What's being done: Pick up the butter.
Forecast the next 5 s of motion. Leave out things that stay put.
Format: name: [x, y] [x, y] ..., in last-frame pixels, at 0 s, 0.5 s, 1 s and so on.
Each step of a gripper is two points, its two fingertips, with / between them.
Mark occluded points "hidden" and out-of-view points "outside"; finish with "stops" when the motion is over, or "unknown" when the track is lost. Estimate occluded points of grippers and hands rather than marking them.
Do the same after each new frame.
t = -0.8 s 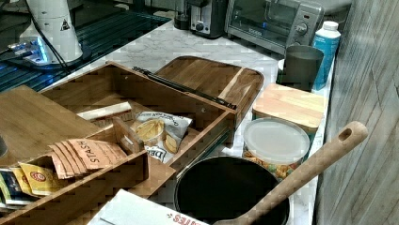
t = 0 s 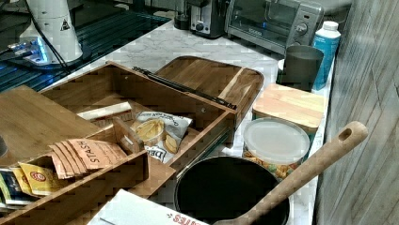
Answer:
white and tan butter box: [106, 117] [106, 117] [106, 117] [106, 117] [106, 117] [106, 117] [106, 117] [106, 117] [106, 117] [104, 116] [114, 99]
black robot gripper: outside outside outside [139, 62]/[123, 44] [130, 79]/[116, 57] [119, 99]/[106, 75] [111, 112]/[100, 90] [108, 122]/[99, 102] [105, 126]/[100, 112] [104, 124]/[101, 116] [115, 106]/[112, 98]

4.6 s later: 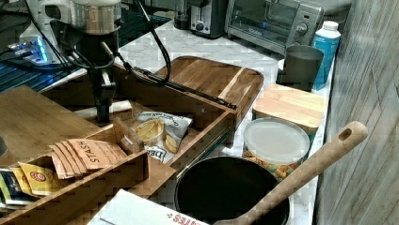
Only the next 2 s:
white and tan butter box: [104, 116] [116, 95] [128, 74] [158, 41] [199, 1]
black robot gripper: [104, 124]/[101, 116] [117, 102]/[115, 94] [131, 80]/[128, 73] outside outside

